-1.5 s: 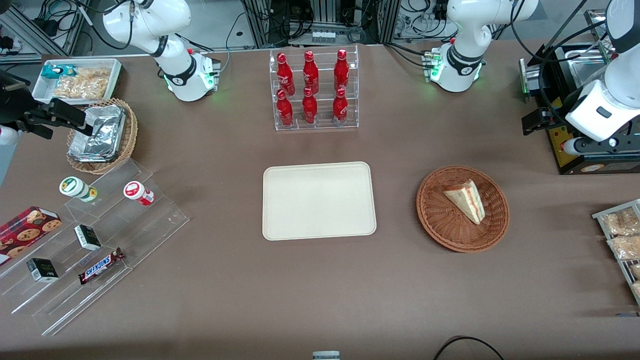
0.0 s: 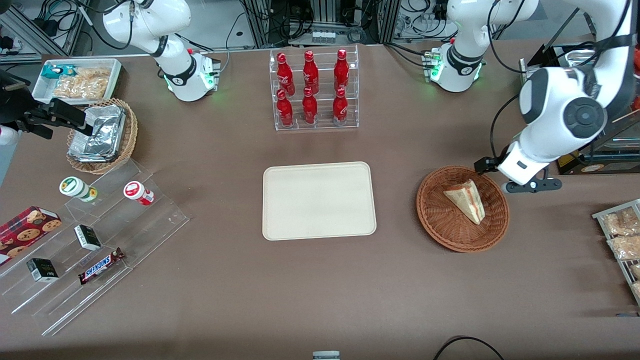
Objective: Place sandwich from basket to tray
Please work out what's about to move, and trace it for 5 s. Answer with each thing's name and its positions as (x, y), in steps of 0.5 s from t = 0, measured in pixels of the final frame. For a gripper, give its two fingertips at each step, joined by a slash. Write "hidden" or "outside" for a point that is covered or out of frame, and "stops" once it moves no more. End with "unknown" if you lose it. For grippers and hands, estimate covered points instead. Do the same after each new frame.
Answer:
triangular sandwich: (466, 200) (466, 200) (466, 200) (467, 199) (468, 198) (468, 198) hidden hidden (323, 197) (318, 198) (318, 199)
gripper: (481, 173)/(512, 170) (467, 184)/(493, 172) (463, 194)/(483, 176) (460, 203)/(477, 185) (462, 201)/(470, 190) (472, 187)/(476, 184) (422, 190)/(426, 188) (362, 188)/(366, 187) (323, 187)/(327, 186) (318, 189)/(322, 188) (310, 192)/(328, 188)

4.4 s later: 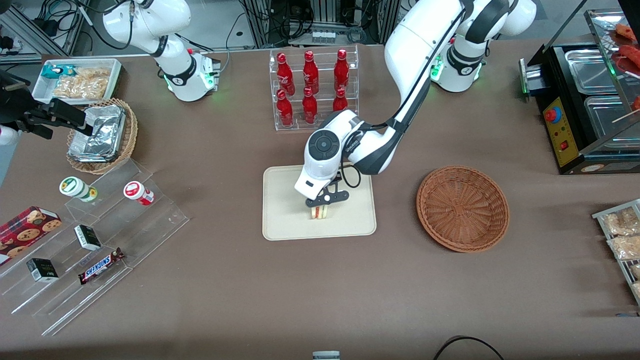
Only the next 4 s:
gripper: (318, 189)/(322, 188) (312, 191)/(327, 187) (309, 184)/(337, 177) (347, 181)/(376, 170) (392, 189)/(422, 179) (443, 178)/(475, 170) (483, 146)/(518, 142) (512, 133)/(549, 132) (524, 136)/(564, 134)

